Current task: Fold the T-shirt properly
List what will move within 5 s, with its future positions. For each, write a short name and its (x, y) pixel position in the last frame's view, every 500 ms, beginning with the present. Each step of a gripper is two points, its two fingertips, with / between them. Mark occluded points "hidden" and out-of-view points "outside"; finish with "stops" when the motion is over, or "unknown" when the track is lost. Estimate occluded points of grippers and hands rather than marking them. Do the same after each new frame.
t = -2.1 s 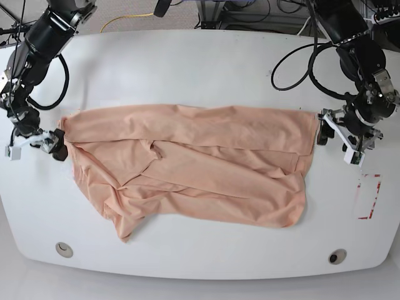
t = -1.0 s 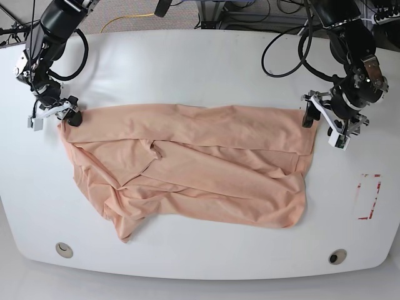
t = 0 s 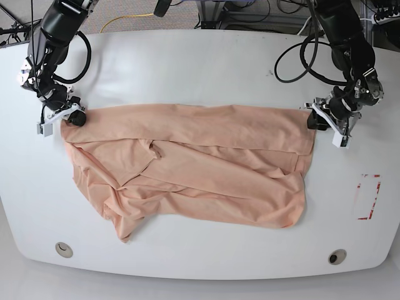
peach T-shirt: (192, 163) (199, 146) (211, 119) (213, 111) (216, 103) (217, 100) stops
robot's left gripper: (315, 131)/(311, 130) (314, 117)/(314, 117) (340, 80)/(340, 80) (349, 65)/(349, 65) (360, 72)/(344, 66) (368, 102)/(351, 96) (371, 112)/(354, 105) (370, 112)/(353, 106) (370, 112)/(353, 106) (370, 112)/(353, 106) (368, 119)/(351, 113)
robot's right gripper: (81, 127)/(80, 127) (81, 114)/(81, 114) (95, 74)/(94, 73) (98, 56)/(97, 55) (100, 71)/(70, 68) (87, 116)/(59, 114) (92, 149)/(72, 143) (104, 165)/(86, 158) (126, 169)/(108, 163) (133, 166)/(120, 162) (135, 159)/(130, 158)

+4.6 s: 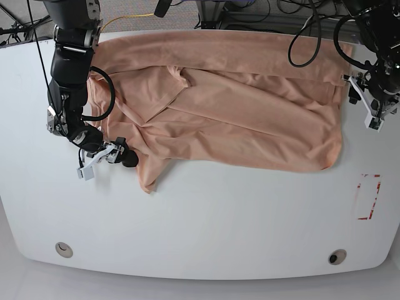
peach T-shirt: (217, 100) (217, 100) (217, 100) (217, 100) (217, 104) (218, 114) (221, 123) (224, 129) (230, 172) (224, 234) (220, 258)
robot's left gripper: (370, 112)/(353, 106) (368, 121)/(351, 116) (358, 154)/(335, 153) (336, 160)/(316, 161) (320, 164)/(319, 164) (332, 174)/(331, 174) (339, 177)/(338, 177) (343, 175)/(342, 175) (361, 209)/(361, 209) (392, 274)/(391, 274) outside
robot's right gripper: (133, 165)/(120, 161) (134, 158)/(133, 158) (134, 158)/(133, 158) (133, 159)/(132, 158) (129, 160)/(128, 160) (119, 179)/(118, 179) (112, 184)/(111, 184) (108, 192)/(107, 192) (104, 229)/(103, 229) outside outside

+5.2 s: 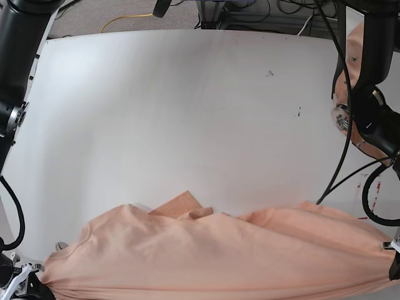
peach T-shirt: (219, 256) (216, 202) (220, 168) (223, 138) (225, 129) (227, 125) (228, 122) stops
robot's left gripper: (397, 281)/(396, 282) (369, 213)/(368, 212) (355, 134)/(354, 134) (358, 104)/(358, 104) (359, 97)/(359, 97) (358, 93)/(358, 93) (367, 92)/(353, 88) (369, 97)/(355, 92) (371, 107)/(356, 101) (371, 106)/(356, 101) (375, 129)/(360, 124)
robot's right gripper: outside (63, 222)/(62, 222) (83, 142)/(82, 142) (94, 95)/(93, 95) (98, 74)/(97, 74) (100, 71)/(98, 71) (119, 79)/(92, 83) (99, 120)/(74, 118) (96, 151)/(76, 144) (107, 166)/(89, 157) (129, 163)/(114, 158)

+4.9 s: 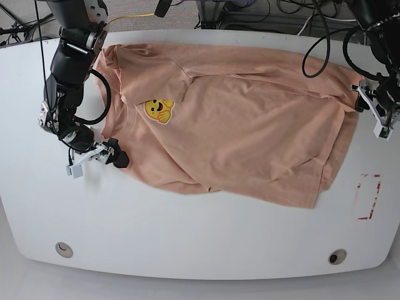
peach T-shirt: (229, 121) (230, 120) (230, 120) (230, 120) (230, 120) (230, 120) (230, 120) (230, 120) (230, 120) (229, 122) (221, 143)
robot's left gripper: (374, 121)/(358, 116) (380, 151)/(364, 148) (377, 159)/(362, 158) (357, 149)/(343, 147) (362, 157)/(348, 156) (354, 172)/(334, 175) (352, 177)/(335, 183) (339, 177)/(322, 183) (316, 179)/(306, 181) (318, 175)/(317, 175) (326, 200)/(325, 200)
robot's right gripper: (125, 166)/(109, 159) (125, 156)/(122, 155) (125, 155)/(124, 155) (125, 155)/(125, 155) (126, 155)/(125, 155) (125, 155)/(124, 154) (128, 155)/(127, 154) (128, 155)/(128, 155) (128, 155)/(128, 155) (127, 160)/(126, 160) (110, 196)/(109, 196)

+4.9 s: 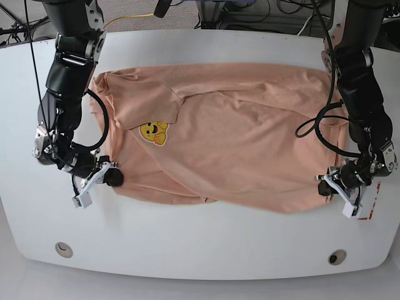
peach T-shirt: (223, 134) (214, 179) (211, 206) (207, 233) (210, 201) (215, 158) (221, 137) (223, 127) (222, 125) stops
robot's left gripper: (324, 197)/(323, 197) (335, 224)/(334, 224) (394, 287)/(393, 287) outside (367, 225)/(366, 225) (363, 141)/(362, 141) (364, 94)/(363, 94) (367, 88)/(367, 88) (367, 95)/(353, 93) (376, 140)/(357, 138) (339, 161)/(321, 159)
robot's right gripper: (117, 187)/(116, 187) (93, 238)/(93, 238) outside outside (63, 221)/(62, 221) (93, 140)/(92, 140) (104, 103)/(103, 103) (106, 87)/(106, 87) (107, 88)/(106, 88) (111, 88)/(110, 88) (111, 92)/(111, 92)

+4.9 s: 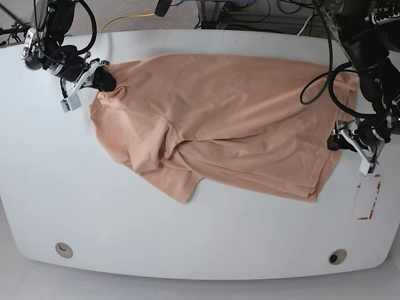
peach T-shirt: (222, 124) (222, 124) (222, 124) (222, 124) (223, 124) (224, 125) (226, 127) (224, 145) (198, 163) (169, 166) (171, 164)
robot's left gripper: (350, 155)/(331, 154) (335, 159)/(317, 158) (339, 153)/(320, 151) (332, 152)/(314, 151) (326, 150)/(325, 150) (333, 155)/(332, 155) (334, 163)/(333, 162) (340, 184)/(339, 184) (356, 245)/(355, 245) (345, 229)/(343, 228) (293, 173)/(274, 171)
robot's right gripper: (112, 92)/(111, 92) (111, 92)/(111, 92) (112, 92)/(111, 92) (112, 92)/(111, 92) (112, 92)/(111, 93) (112, 95)/(111, 95) (111, 100)/(110, 100) (93, 146)/(92, 146) (58, 215)/(57, 215) (54, 237)/(53, 238) (62, 212)/(61, 212)

